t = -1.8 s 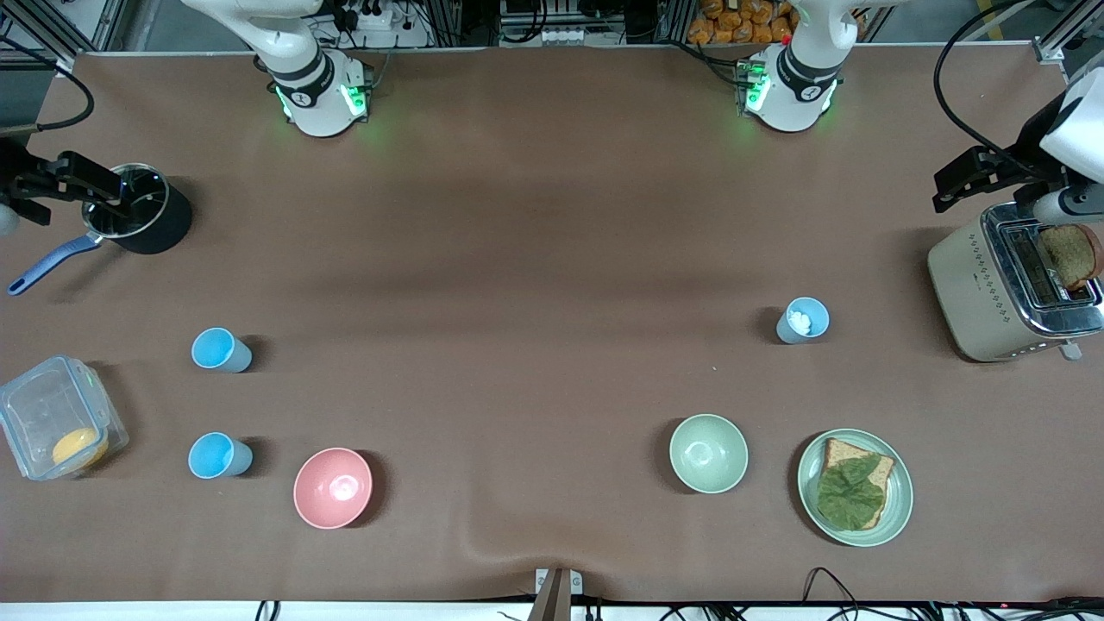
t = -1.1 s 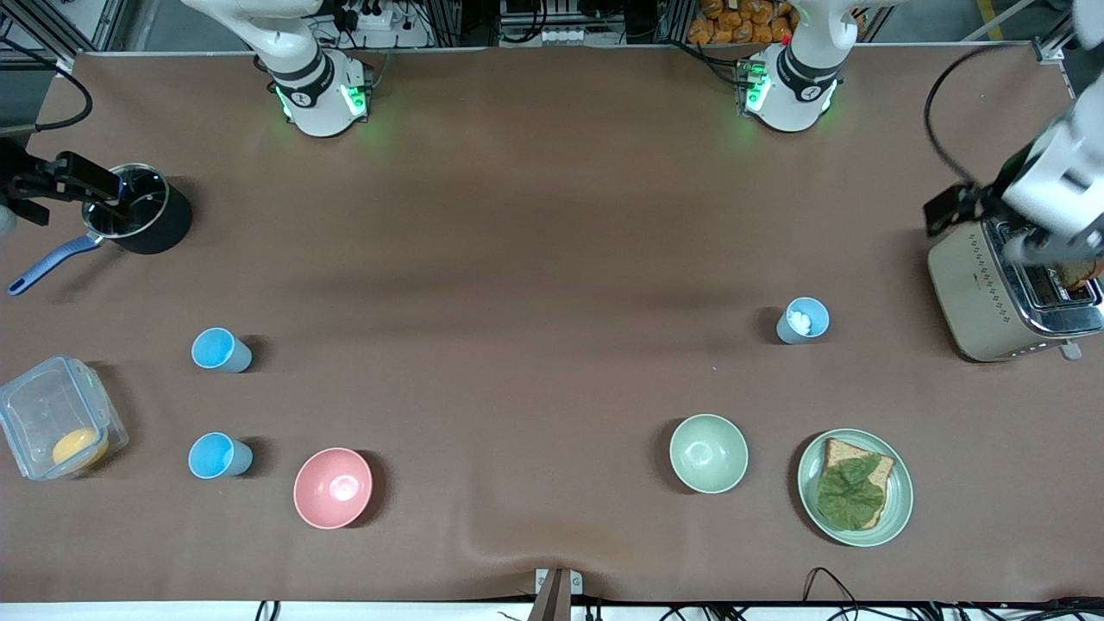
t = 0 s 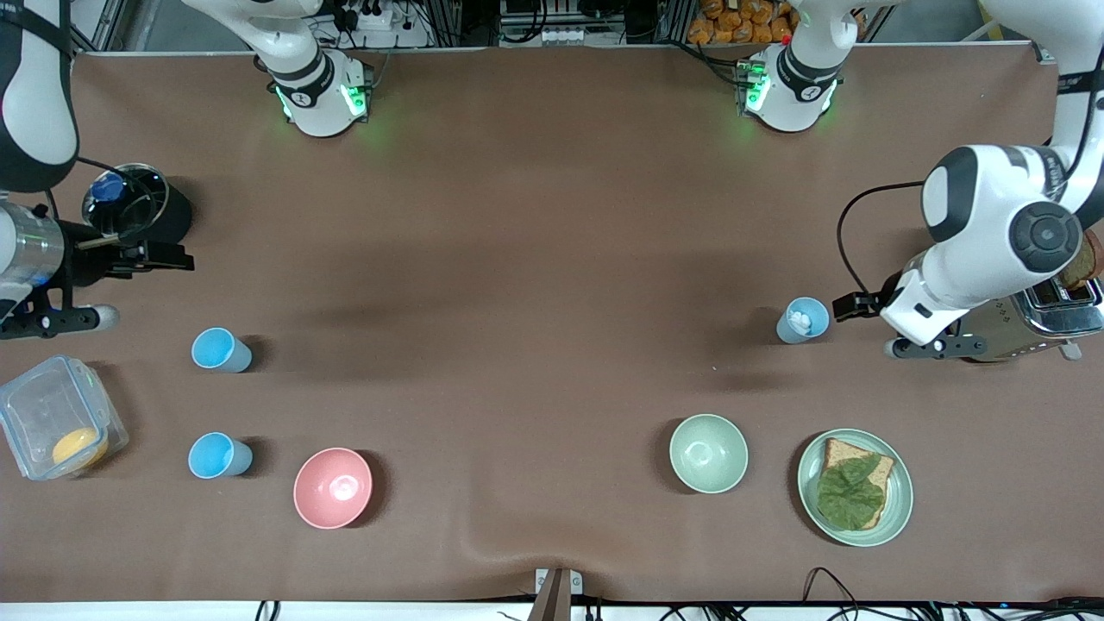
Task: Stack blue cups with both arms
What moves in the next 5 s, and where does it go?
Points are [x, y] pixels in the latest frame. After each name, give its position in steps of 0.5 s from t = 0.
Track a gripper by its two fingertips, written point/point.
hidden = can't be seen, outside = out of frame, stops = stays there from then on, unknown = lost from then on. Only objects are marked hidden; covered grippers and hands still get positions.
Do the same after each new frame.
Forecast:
bright blue cup: [221, 350] [221, 350] [221, 350] [221, 350] [221, 350] [221, 350] [220, 352] [219, 352] [221, 342] [222, 331] [251, 314]
pale blue cup with white contents: [802, 321] [802, 321] [802, 321] [802, 321] [801, 323] [801, 322] [791, 312] [754, 300] [676, 284] [599, 268] [565, 267]
robot's left gripper: [840, 318]/[892, 315] [817, 326]/[866, 324] [807, 327]/[852, 326] [808, 325]/[835, 324] [816, 323]/[818, 323] [819, 325]/[821, 325] [817, 312]/[818, 312] [778, 302]/[780, 302] [687, 285]/[689, 284] [603, 261]/[604, 261] [577, 262]/[578, 262]
robot's right gripper: [132, 271]/[189, 263] [129, 296]/[177, 297] [153, 343]/[198, 344] [171, 356]/[214, 358] [175, 355]/[217, 356] [182, 351]/[222, 351] [196, 358]/[208, 357] [200, 356]/[202, 356] [187, 347]/[189, 346] [199, 335]/[201, 335] [233, 315]/[235, 315]

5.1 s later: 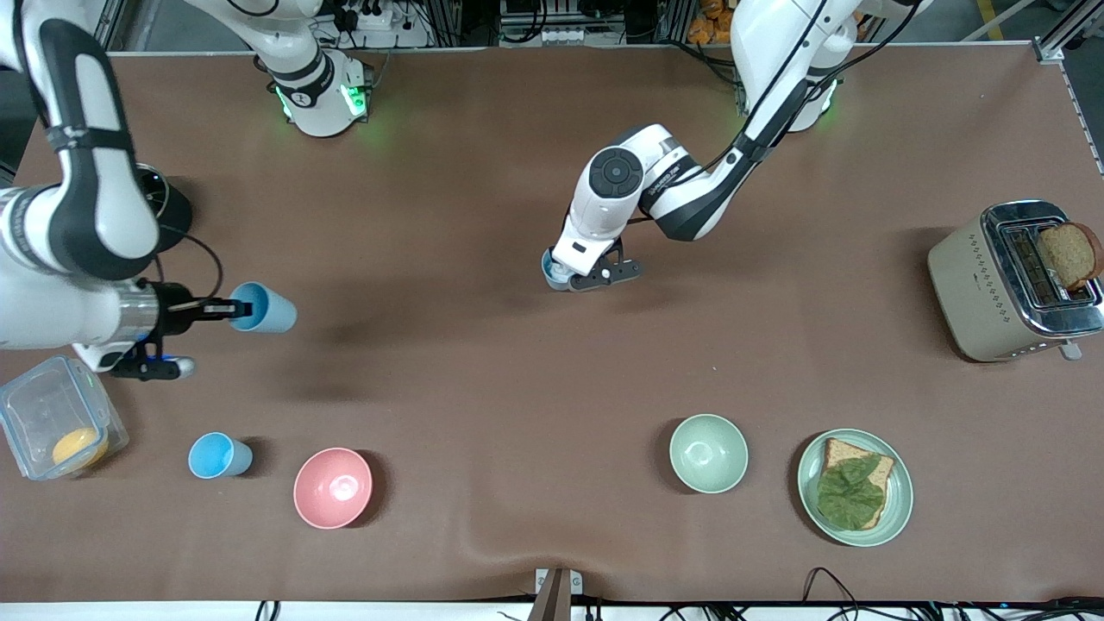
bright blue cup: [262, 309] [310, 292] [396, 268] [481, 251] [526, 248] [557, 250] [566, 254] stops
robot's left gripper: [576, 263]/[578, 262] [564, 268]/[587, 262] [601, 275]/[651, 261] [777, 293]/[838, 280] [878, 284]/[945, 276] [914, 270]/[984, 264] [934, 243]/[1008, 237] [924, 234]/[997, 230] stops
robot's right gripper: [245, 309]/[247, 309] [293, 290]/[295, 290] [373, 267]/[375, 268] [463, 246]/[465, 247] [539, 244]/[541, 244] [548, 248]/[551, 248] [546, 250]/[549, 250] [513, 255]/[545, 258] [370, 277]/[426, 272] [219, 273]/[279, 271] [92, 246]/[159, 244]

